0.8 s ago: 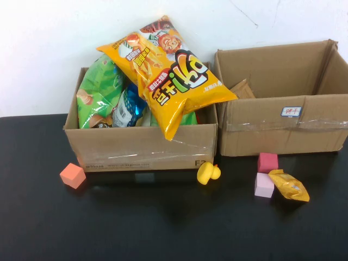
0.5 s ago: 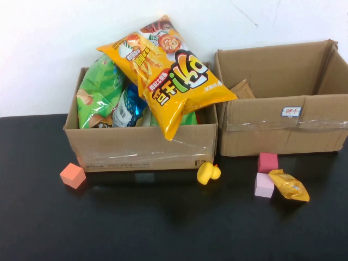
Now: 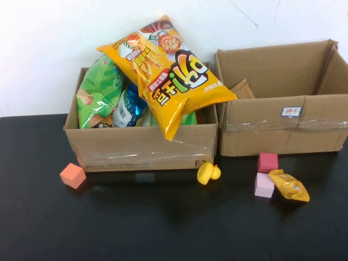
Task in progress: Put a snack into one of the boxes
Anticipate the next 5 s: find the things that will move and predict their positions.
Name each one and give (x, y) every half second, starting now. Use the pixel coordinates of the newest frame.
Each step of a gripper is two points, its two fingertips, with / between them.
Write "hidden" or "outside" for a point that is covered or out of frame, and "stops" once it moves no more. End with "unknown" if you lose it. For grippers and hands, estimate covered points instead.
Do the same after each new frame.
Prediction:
small yellow snack packet: (290, 186) (290, 186) (290, 186) (290, 186) (290, 186) (290, 186) (290, 186) (296, 181) (300, 173) hidden hidden
left gripper: outside outside outside outside outside outside (61, 218)/(54, 204) (60, 225)/(53, 209) (61, 229)/(54, 212) outside outside
right gripper: outside outside outside outside outside outside (291, 208)/(284, 193) (277, 193)/(290, 179) (270, 169)/(294, 169) outside outside

